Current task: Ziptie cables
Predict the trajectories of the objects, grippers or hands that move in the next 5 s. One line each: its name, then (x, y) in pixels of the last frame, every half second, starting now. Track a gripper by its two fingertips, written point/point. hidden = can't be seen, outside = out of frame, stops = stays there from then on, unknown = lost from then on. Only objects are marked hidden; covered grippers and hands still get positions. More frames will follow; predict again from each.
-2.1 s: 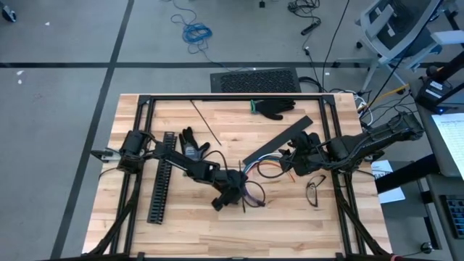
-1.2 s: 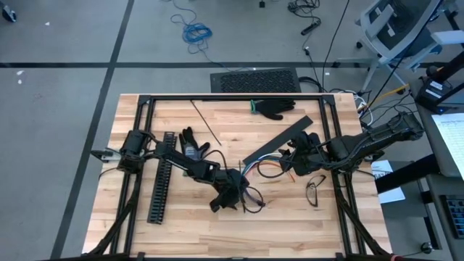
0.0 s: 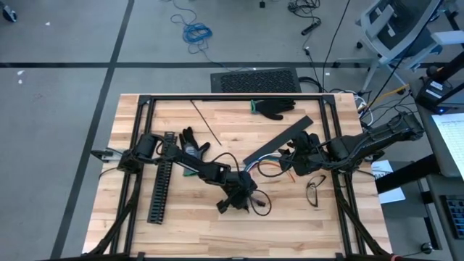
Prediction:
looped black zip tie: (244, 196) (234, 199) stops
robot's left gripper: (246, 207)/(245, 208) (245, 200)/(245, 200) (229, 196)/(229, 196) (221, 191)/(221, 191) (207, 168)/(207, 168) (198, 162)/(198, 162) (197, 163)/(197, 163) (195, 161)/(195, 161) stops
robot's right gripper: (280, 149)/(287, 144) (280, 155)/(287, 148) (287, 177)/(292, 170) (259, 193)/(264, 187) (243, 192)/(248, 182) (243, 183)/(250, 174) (242, 184)/(251, 178) (241, 188)/(250, 183) (243, 185)/(250, 181) (247, 186)/(253, 183) (247, 185)/(248, 185)

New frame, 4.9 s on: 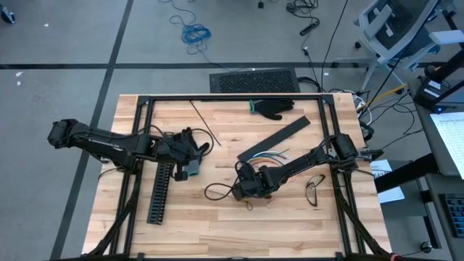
multicolored cable bundle: (258, 167) (252, 168) (243, 170) stops
robot's left gripper: (196, 158)/(196, 158) (196, 156)/(196, 156) (196, 156)/(196, 156) (195, 156)/(195, 156) (195, 156)/(195, 156) (195, 156)/(195, 156) (195, 156)/(195, 156) (195, 156)/(195, 156) (212, 178)/(212, 178) (222, 166)/(221, 171) (216, 180)/(214, 188)
robot's right gripper: (248, 185)/(248, 185) (236, 184)/(236, 184) (226, 184)/(226, 184) (227, 186)/(227, 186) (226, 185)/(226, 185) (225, 185)/(227, 185) (221, 184)/(225, 182) (230, 179)/(236, 173) (281, 155)/(288, 147) (272, 207)/(277, 200) (252, 213)/(257, 207)

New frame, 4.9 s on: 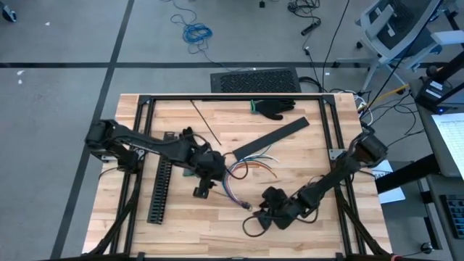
looped black zip tie: (234, 199) (234, 199) (234, 199) (234, 199) (234, 199) (234, 199) (234, 199) hidden hidden hidden (222, 197)
robot's left gripper: (217, 178)/(215, 185) (214, 183)/(212, 190) (229, 184)/(227, 191) (234, 195)/(229, 201) (237, 195)/(232, 200) (238, 195)/(234, 201) (238, 195)/(234, 201) (238, 195)/(234, 201) (232, 184)/(229, 189) (215, 193)/(215, 194) (223, 195)/(220, 202)
robot's right gripper: (254, 213)/(259, 206) (252, 213)/(257, 205) (256, 205)/(260, 198) (259, 212)/(263, 204) (255, 210)/(260, 202) (253, 204)/(257, 199) (250, 209)/(253, 203) (250, 207)/(251, 206) (253, 208)/(253, 208) (267, 203)/(268, 202) (270, 205)/(273, 201)

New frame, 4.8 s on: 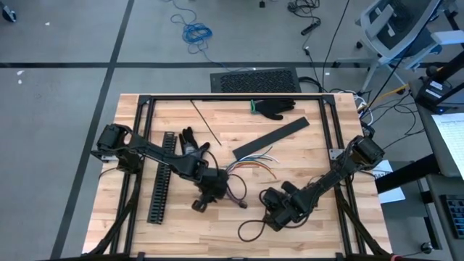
looped black zip tie: (222, 197) (222, 197) hidden (212, 202) (209, 204) (207, 205) (207, 205) (207, 205) hidden hidden (193, 201)
robot's left gripper: (217, 199)/(215, 202) (222, 193)/(220, 201) (221, 194)/(220, 200) (222, 200)/(222, 200) (209, 194)/(209, 194) (205, 192)/(205, 192) (207, 198)/(210, 207) (206, 196)/(210, 205) (213, 199)/(213, 200) (209, 193)/(209, 193) (192, 199)/(192, 199)
robot's right gripper: (269, 205)/(271, 201) (274, 205)/(277, 200) (276, 204)/(279, 199) (276, 204)/(279, 199) (276, 196)/(279, 191) (276, 193)/(279, 188) (277, 189)/(281, 184) (279, 186)/(282, 181) (281, 185)/(284, 180) stops

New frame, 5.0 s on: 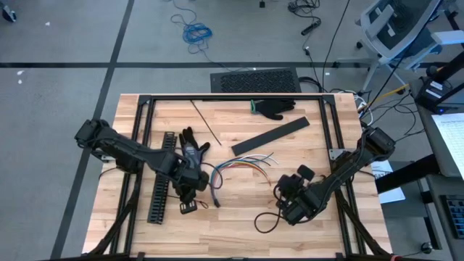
multicolored cable bundle: (230, 169) (230, 169) (230, 169) (230, 169) (230, 169) (230, 169) (230, 169) (230, 169) (230, 169) (237, 169) (247, 170)
looped black zip tie: (193, 201) hidden (181, 194) (167, 193) (159, 199) (160, 201) (160, 200) (160, 199) (160, 198) (173, 198) (191, 197)
robot's left gripper: (192, 199)/(192, 199) (196, 181)/(196, 181) (184, 186)/(184, 186) (168, 181)/(168, 181) (158, 183)/(158, 183) (158, 183)/(158, 183) (156, 183)/(156, 183) (156, 184)/(156, 184) (155, 183)/(155, 183) (154, 181)/(154, 181) (160, 174)/(160, 174)
robot's right gripper: (283, 184)/(286, 180) (249, 191)/(253, 187) (232, 184)/(235, 182) (210, 192)/(214, 189) (214, 189)/(218, 186) (207, 196)/(211, 192) (209, 195)/(215, 186) (210, 191)/(220, 183) (208, 194)/(218, 188) (223, 194)/(224, 193) (236, 185)/(237, 185)

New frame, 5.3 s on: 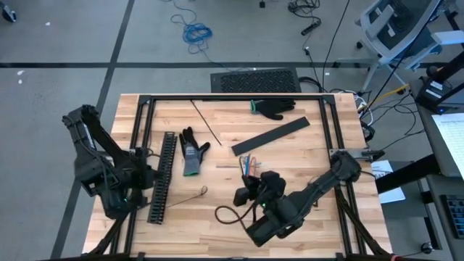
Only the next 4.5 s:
multicolored cable bundle: (248, 171) (248, 167) (267, 156) (263, 153) (260, 151) (259, 151) (252, 151) (244, 151) (239, 150) (239, 150)
looped black zip tie: (191, 197) (191, 197) (191, 197) (191, 197) (192, 197) (192, 197) (202, 192) (214, 186) (223, 181) (224, 178)
robot's left gripper: (166, 172)/(166, 172) (185, 201)/(185, 202) (188, 197)/(189, 206) (187, 192)/(187, 202) (187, 198)/(187, 199) (193, 195)/(193, 195) (203, 195)/(203, 195) (212, 185)/(212, 185) (219, 182)/(219, 182) (221, 180)/(221, 180)
robot's right gripper: (245, 175)/(246, 175) (248, 170)/(249, 170) (266, 160)/(266, 159) (261, 156)/(262, 156) (261, 155)/(262, 155) (261, 154)/(262, 154) (257, 154)/(257, 154) (241, 151)/(241, 151) (236, 152)/(236, 152) (236, 151)/(236, 151)

